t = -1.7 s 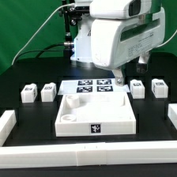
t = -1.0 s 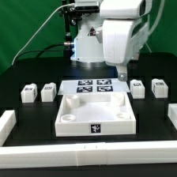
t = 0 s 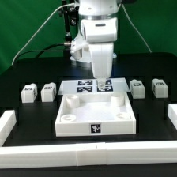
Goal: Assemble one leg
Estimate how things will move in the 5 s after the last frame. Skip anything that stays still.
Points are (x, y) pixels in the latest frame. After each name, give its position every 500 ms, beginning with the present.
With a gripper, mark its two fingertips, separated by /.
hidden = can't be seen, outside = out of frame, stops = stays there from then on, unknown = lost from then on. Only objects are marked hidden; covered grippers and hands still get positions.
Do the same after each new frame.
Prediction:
white square tabletop: (95, 114) (95, 114) (95, 114) (95, 113) (95, 113) (121, 119) (136, 125) (141, 127) stops
gripper: (104, 85)/(102, 75) (95, 100)/(95, 88) (95, 101)/(95, 93) (95, 98)/(95, 97) (95, 98)/(95, 97) (114, 100)/(114, 99) (129, 107)/(128, 106) (134, 110)/(133, 108) (135, 114)/(131, 105) (135, 116)/(131, 103) (135, 111)/(131, 99)

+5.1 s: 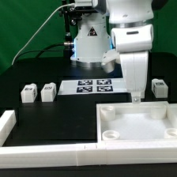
white table leg: (160, 88) (160, 88) (160, 88) (160, 88) (160, 88) (160, 88) (160, 88) (160, 88) (160, 88) (162, 88) (162, 79)
gripper: (136, 104)/(134, 93) (146, 88)/(157, 78) (150, 85)/(174, 78) (154, 83)/outside (150, 80)/(175, 77) (152, 80)/outside (154, 82)/outside (151, 86)/(175, 85) (152, 87)/(174, 86) (158, 87)/(168, 86) (158, 87)/(168, 86)

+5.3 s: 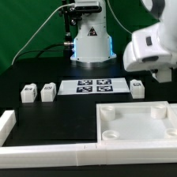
white table leg: (162, 74) (155, 46) (159, 44) (166, 57) (166, 58) (169, 70) (173, 96) (174, 107) (175, 112) (175, 114) (175, 115)
gripper: (156, 72)/(168, 70) (147, 41)/(161, 39) (151, 39)/(164, 37) (156, 51)/(171, 48) (155, 51)/(170, 49) (159, 64)/(175, 62) (162, 90)/outside (162, 101)/outside (165, 105)/outside (164, 108)/outside (157, 110)/outside

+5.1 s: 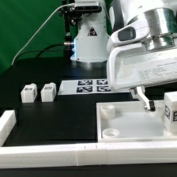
gripper: (157, 110)/outside (154, 111)/outside (150, 88)/outside (150, 87)/outside (159, 101)/outside (163, 106)/outside (171, 102)/outside (170, 101)/outside (174, 101)/outside (170, 100)/outside (159, 101)/outside

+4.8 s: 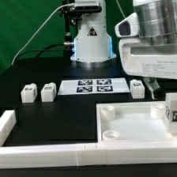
gripper: (161, 99)/outside (158, 105)/outside (166, 108)/outside (166, 107)/outside (171, 104)/outside (170, 102)/outside (158, 105)/outside (155, 109)/outside (165, 108)/outside (163, 106)/outside (171, 104)/(175, 113)

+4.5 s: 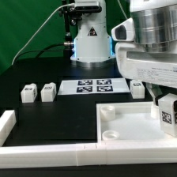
white table leg: (171, 116) (173, 117) (174, 117) stops
gripper: (163, 106)/outside (171, 104)/(175, 113) (167, 103)/outside (160, 107)/outside (165, 109)/outside (168, 107)/outside (175, 106)/outside (175, 104)/outside (163, 104)/outside (155, 110)/outside (159, 111)/outside

